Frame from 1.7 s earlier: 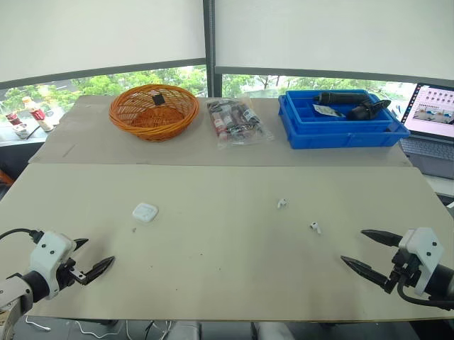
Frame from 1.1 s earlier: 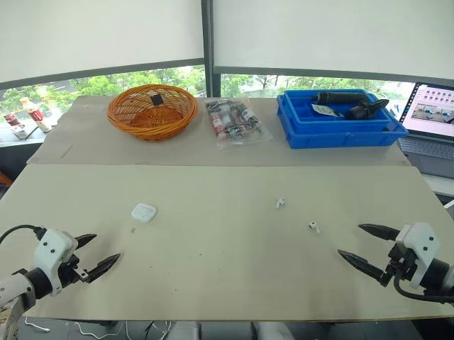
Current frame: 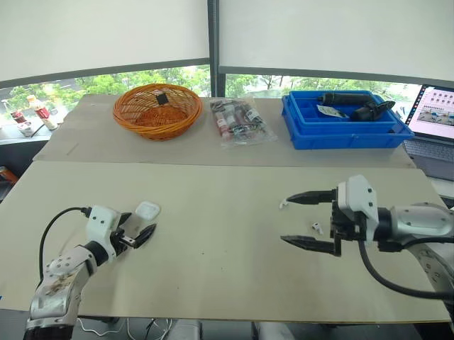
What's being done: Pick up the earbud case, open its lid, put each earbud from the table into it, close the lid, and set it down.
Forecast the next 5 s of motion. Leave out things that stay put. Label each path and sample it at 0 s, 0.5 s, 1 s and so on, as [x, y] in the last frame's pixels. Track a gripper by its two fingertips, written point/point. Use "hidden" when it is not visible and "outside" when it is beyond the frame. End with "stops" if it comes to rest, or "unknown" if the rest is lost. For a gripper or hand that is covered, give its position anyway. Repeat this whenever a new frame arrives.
white earbud case: [148, 210] [172, 211] [196, 211] [222, 212] [241, 210] [247, 208] [248, 208] [249, 209] [250, 210] [253, 218] [256, 227]
left gripper: [132, 213]/[156, 224] [160, 209]/[181, 223] [188, 206]/[205, 222] [218, 202]/[231, 222] [239, 197]/[248, 223] [246, 195]/[252, 223] [247, 194]/[254, 223] [249, 194]/[254, 224] [250, 195]/[255, 225] [251, 205]/[255, 231] [253, 215]/[255, 237]
right gripper: [286, 200]/[280, 237] [285, 200]/[276, 234] [283, 200]/[271, 231] [277, 200]/[262, 226] [259, 205]/[243, 222] [253, 208]/[238, 218] [254, 207]/[241, 215] [255, 208]/[242, 217] [257, 212]/[245, 221] [259, 218]/[250, 229] [261, 224]/[255, 237]

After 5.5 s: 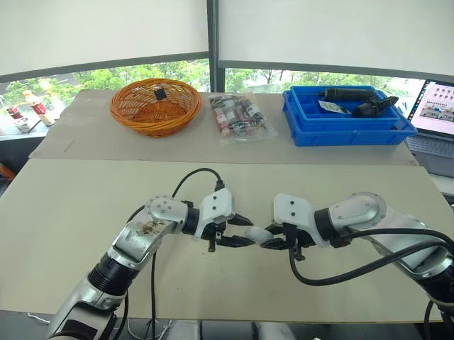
white earbud case: [259, 235] [254, 236] [249, 235] [244, 229] [237, 218] [210, 206] [186, 197] [185, 197] [189, 197] [195, 196] [197, 197]
left gripper: [254, 225]/[255, 242] [248, 229]/[251, 242] [242, 229]/[246, 242] [236, 225]/[242, 236] [229, 218]/[235, 227] [204, 209]/[211, 216] [181, 203]/[190, 207] [181, 202]/[189, 207] [184, 202]/[193, 207] [190, 201]/[198, 206] [192, 201]/[200, 207]
right gripper: [263, 230]/[260, 245] [268, 221]/[265, 247] [262, 214]/[258, 247] [260, 209]/[254, 242] [267, 201]/[258, 234] [316, 220]/[297, 244] [375, 250]/[345, 266] [359, 239]/[331, 259] [326, 218]/[303, 235] [302, 204]/[282, 213] [294, 195]/[276, 199]

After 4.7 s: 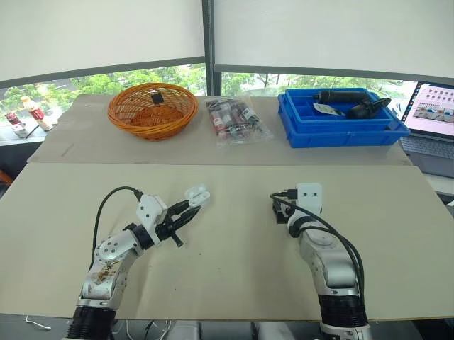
white earbud case: [197, 196] [197, 197] [200, 196] [202, 197] [203, 197] [206, 197] [205, 197] [205, 197] [206, 202] [206, 208] [207, 212]
white earbud: hidden hidden [285, 193] [286, 193] [287, 193] [285, 194] [285, 198] [287, 203] [297, 227] [306, 252] [314, 269]
left gripper: [192, 200]/[201, 206] [192, 202]/[200, 207] [194, 201]/[203, 207] [196, 202]/[205, 207] [197, 202]/[206, 208] [199, 201]/[208, 208] [199, 201]/[207, 207] [199, 201]/[207, 207] [199, 206]/[208, 213] [200, 211]/[208, 218] [201, 215]/[209, 222]
right gripper: [292, 199]/[274, 204] [295, 192]/[277, 195] [291, 183]/[276, 198] [287, 180]/[275, 202] [288, 183]/[275, 201] [288, 188]/[275, 205] [289, 199]/[277, 219] [290, 196]/[275, 213] [296, 221]/[287, 236] [303, 246]/[299, 258] [309, 262]/[309, 275]

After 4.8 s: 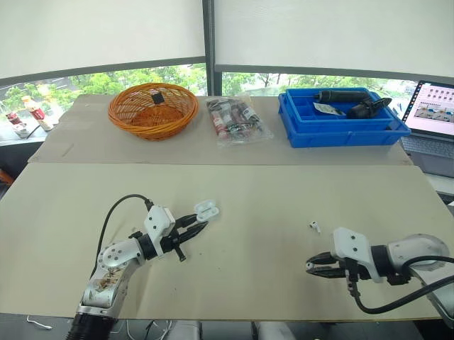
white earbud case: [206, 211] [208, 213] [210, 216] [211, 217] [211, 219] [214, 216] [219, 204] [223, 197] [227, 191] [231, 186] [229, 186]
white earbud: [312, 266] [318, 274] [324, 281] [324, 282] [324, 282] [311, 264] [279, 217] hidden hidden hidden hidden
left gripper: [200, 215]/[209, 222] [201, 217]/[210, 224] [203, 219]/[212, 226] [204, 221]/[213, 228] [204, 223]/[213, 230] [207, 219]/[216, 226] [213, 208]/[222, 215] [217, 201]/[225, 208] [221, 196]/[229, 203] [224, 191]/[232, 198] [222, 191]/[231, 198]
right gripper: [306, 261]/[306, 271] [312, 263]/[313, 280] [317, 264]/[319, 288] [319, 268]/[319, 289] [321, 273]/[318, 288] [309, 258]/[305, 268] [279, 213]/[274, 221] [259, 197]/[254, 203] [242, 188]/[237, 192] [226, 178]/[220, 181] [242, 182]/[231, 189]

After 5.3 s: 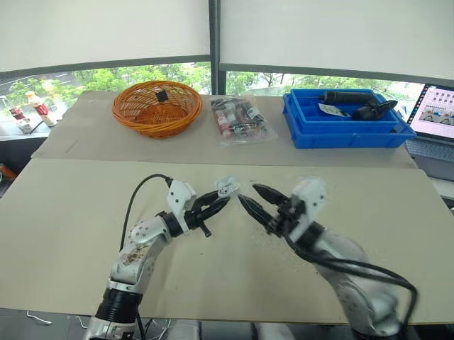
white earbud case: [228, 187] [219, 195] [219, 198] [221, 200] [221, 200] [219, 204] [217, 209] [215, 211] [216, 212] [219, 216] [219, 216]
white earbud: [224, 191] [216, 199] [216, 201] [218, 203] [218, 204] [216, 208] [214, 214] [213, 216] [213, 217] [216, 220] [216, 220]
white earbud: hidden [319, 229] [319, 229] [321, 229] [319, 230] [330, 263] [338, 284] [340, 289] [343, 286] [340, 285] [339, 285]
left gripper: [221, 191]/[230, 198] [213, 199]/[222, 205] [213, 202]/[222, 208] [215, 203]/[223, 210] [215, 204]/[223, 210] [214, 209]/[222, 215] [211, 213]/[220, 219] [210, 215]/[219, 221] [210, 216]/[219, 222] [213, 220]/[222, 226] [213, 220]/[222, 227]
right gripper: [253, 185]/[237, 194] [345, 257]/[329, 268] [364, 229]/[333, 246] [336, 218]/[311, 228] [324, 225]/[314, 228] [328, 257]/[325, 264] [332, 278]/[334, 289] [334, 285]/[338, 295] [332, 276]/[343, 301] [339, 277]/[346, 298] [337, 278]/[342, 294]

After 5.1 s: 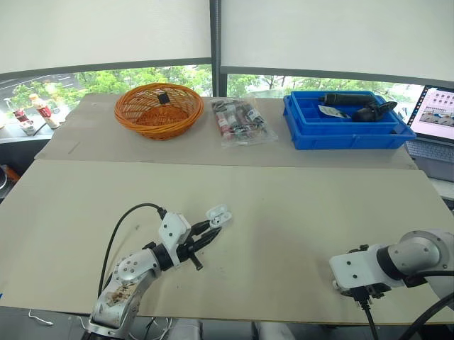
white earbud case: [219, 216] [220, 216] [221, 215] [226, 204] [232, 193] [234, 192] [236, 193] [236, 195] [236, 197] [271, 227] [270, 231]
white earbud: [216, 220] [217, 221] [218, 220] [223, 209] [228, 198] [231, 197] [232, 198] [233, 199] [232, 200] [265, 230] hidden
white earbud: [338, 285] hidden hidden hidden [241, 174] [240, 177] [240, 184] [240, 191] [241, 198] [277, 230] hidden
left gripper: [213, 220]/[222, 227] [214, 220]/[223, 227] [214, 220]/[223, 226] [220, 209]/[229, 215] [225, 198]/[234, 205] [228, 196]/[237, 203] [229, 196]/[238, 204] [230, 198]/[238, 205] [228, 200]/[237, 208] [262, 226]/[268, 237] [261, 226]/[267, 238]
right gripper: [336, 278]/[341, 293] [335, 279]/[338, 293] [336, 283]/[338, 292] [293, 231]/[291, 239] [250, 179]/[244, 186] [241, 171]/[234, 177] [242, 178]/[236, 185] [240, 184]/[235, 193] [284, 175]/[265, 193] [276, 201]/[275, 204] [268, 229]/[267, 232]

